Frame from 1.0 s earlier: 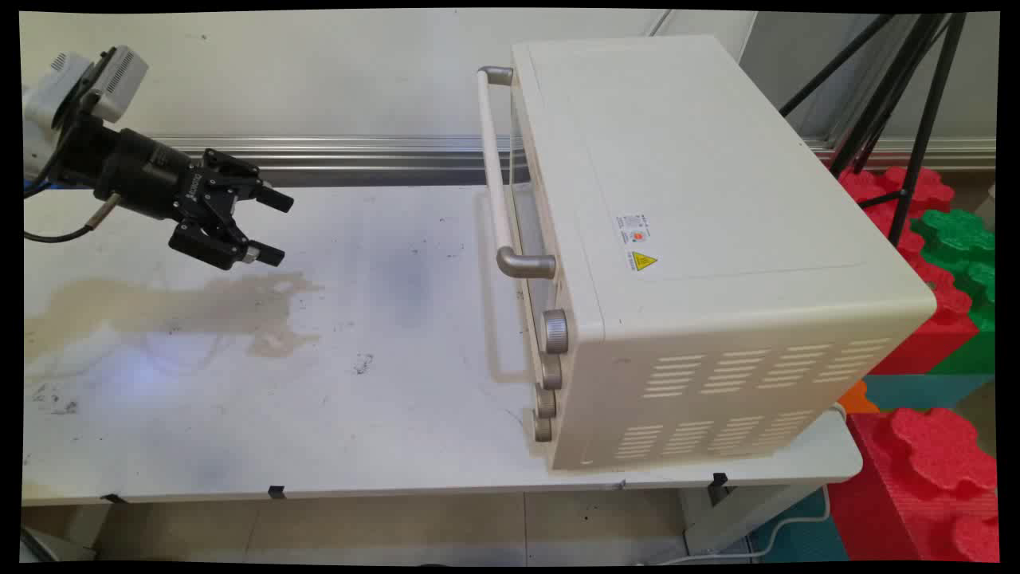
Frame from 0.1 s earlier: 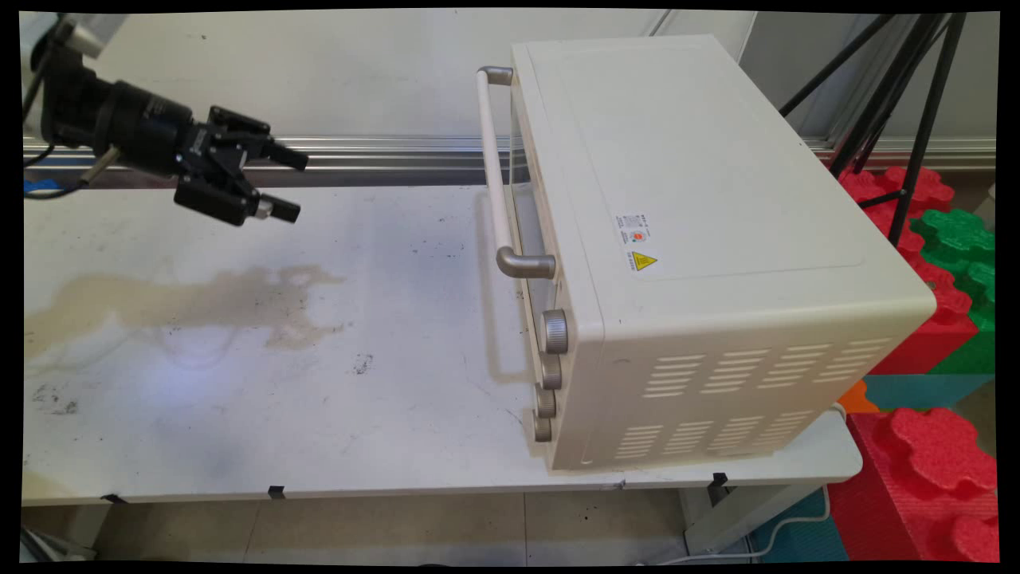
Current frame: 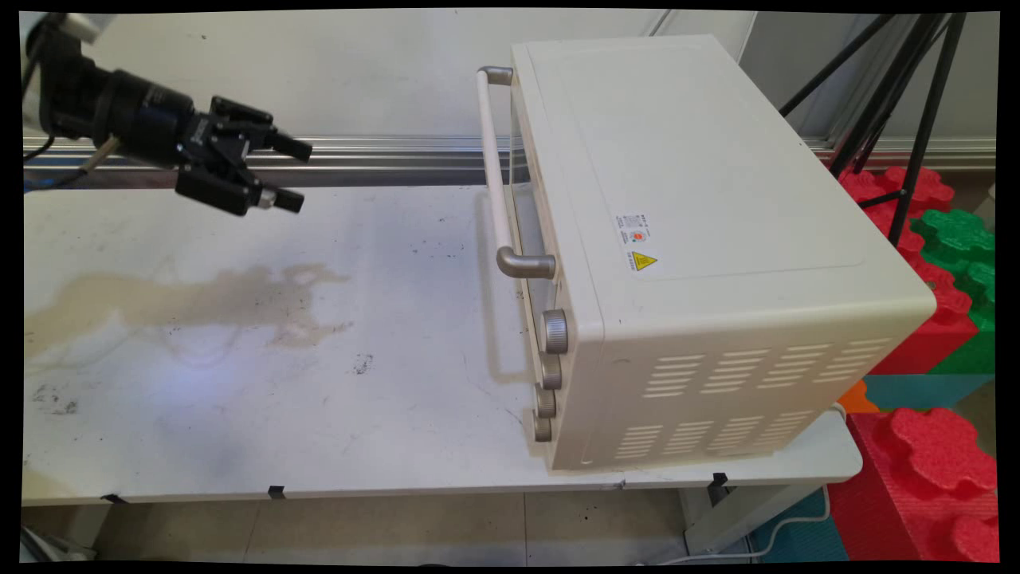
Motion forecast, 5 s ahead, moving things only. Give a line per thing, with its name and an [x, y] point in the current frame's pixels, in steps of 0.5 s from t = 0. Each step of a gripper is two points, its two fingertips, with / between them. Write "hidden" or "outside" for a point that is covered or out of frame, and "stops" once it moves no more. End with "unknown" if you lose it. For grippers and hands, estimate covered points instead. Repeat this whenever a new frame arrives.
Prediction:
black two-finger gripper: [301, 204]/[311, 153] [332, 169]/[339, 120] [365, 137]/[369, 89] [411, 126]/[410, 80] [460, 134]/[455, 90] [484, 140]/[478, 100] [502, 136]/[498, 120] [508, 138]/[500, 138] [510, 152]/[502, 154] [503, 160]/[495, 160] [483, 169]/[477, 171]

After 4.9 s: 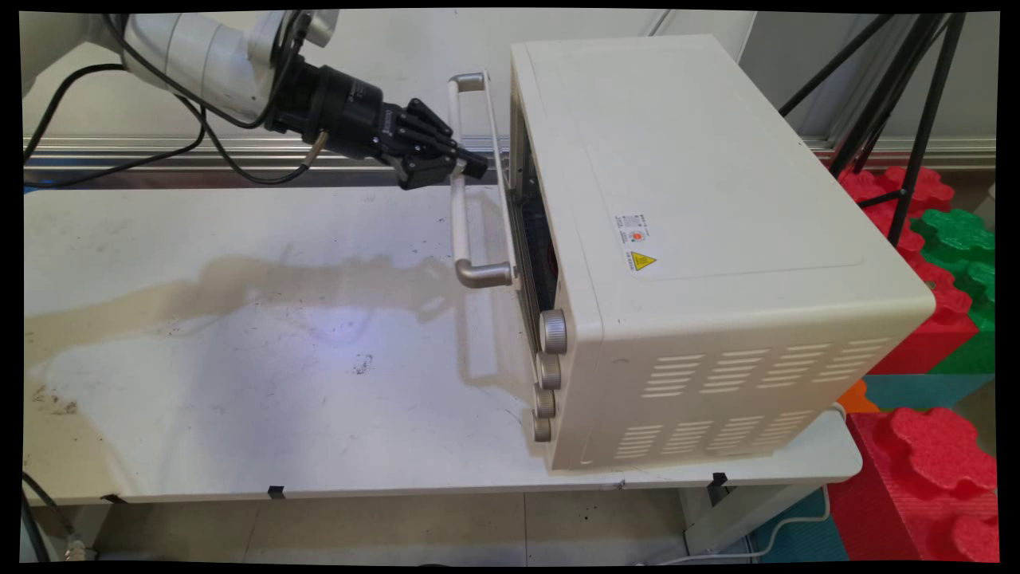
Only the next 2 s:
glass oven door with handle: [502, 225] [489, 229] [473, 239] [456, 248] [445, 255]
black two-finger gripper: [486, 167]/[480, 169] [462, 179]/[457, 181] [434, 199]/[430, 201] [406, 218]/[402, 221] [386, 233]/[381, 236]

